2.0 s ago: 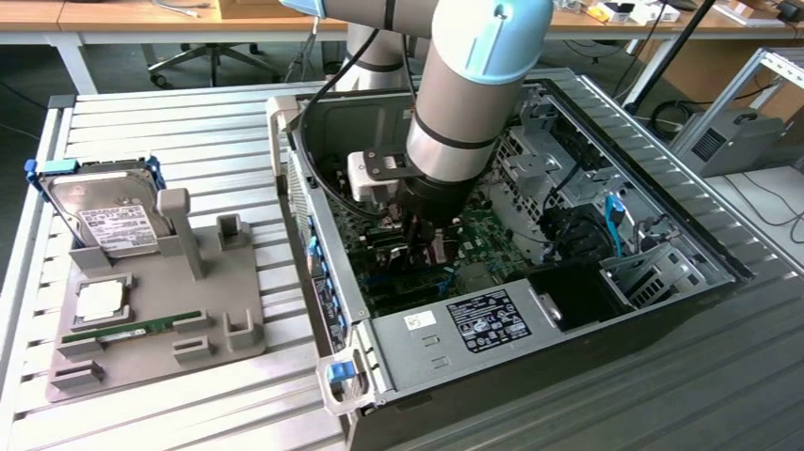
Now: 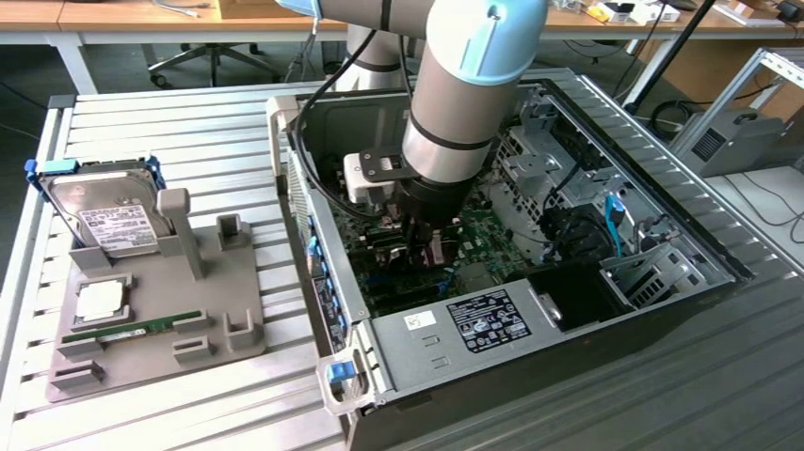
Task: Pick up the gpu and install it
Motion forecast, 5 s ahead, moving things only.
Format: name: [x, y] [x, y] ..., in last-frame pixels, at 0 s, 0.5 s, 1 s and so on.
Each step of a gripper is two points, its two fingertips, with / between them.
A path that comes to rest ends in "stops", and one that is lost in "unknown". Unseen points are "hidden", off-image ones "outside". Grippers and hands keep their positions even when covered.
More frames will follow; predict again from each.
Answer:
gripper: [407, 252]/[410, 263] [407, 251]/[410, 263] [407, 251]/[410, 263] [406, 251]/[410, 264] [405, 246]/[412, 269] [406, 243]/[412, 266] [409, 228]/[416, 251] [411, 207]/[420, 231] stops

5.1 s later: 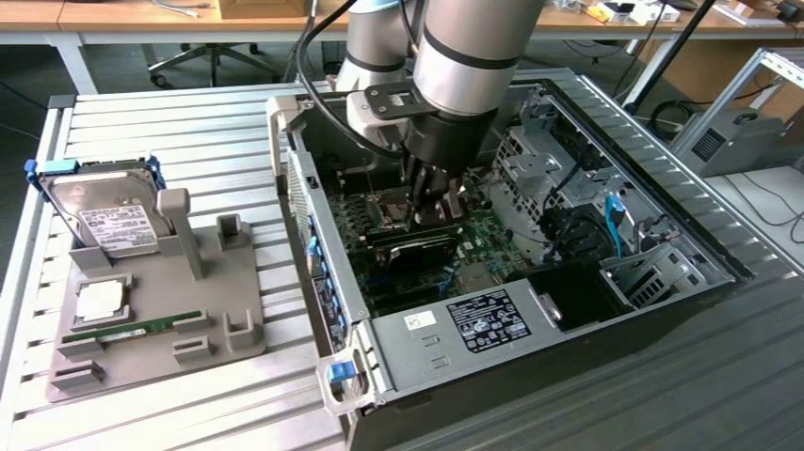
gripper: [412, 213]/[418, 226] [415, 219]/[415, 219] [413, 222]/[413, 222] [410, 227]/[410, 228] [406, 224]/[406, 224] [399, 226]/[400, 226] [397, 230]/[398, 231] [397, 233]/[397, 233] [397, 234]/[397, 235] stops

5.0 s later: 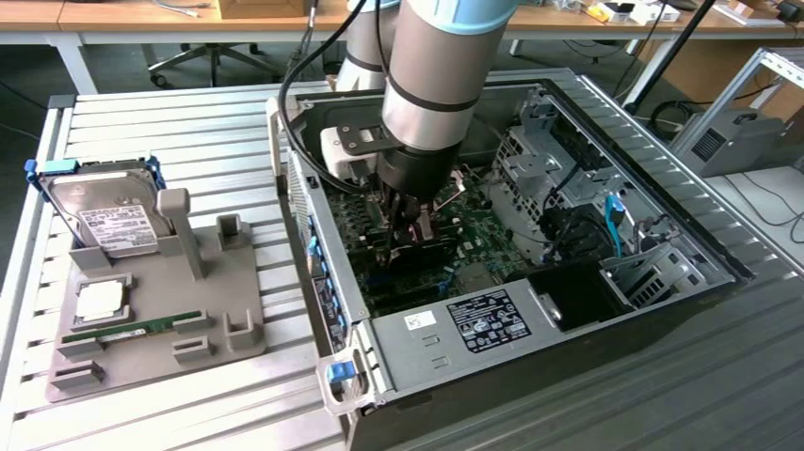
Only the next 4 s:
gripper: [393, 238]/[393, 238] [393, 238]/[393, 238] [392, 238]/[392, 239] [392, 236]/[392, 237] [395, 222]/[395, 222] [398, 207]/[398, 207] stops

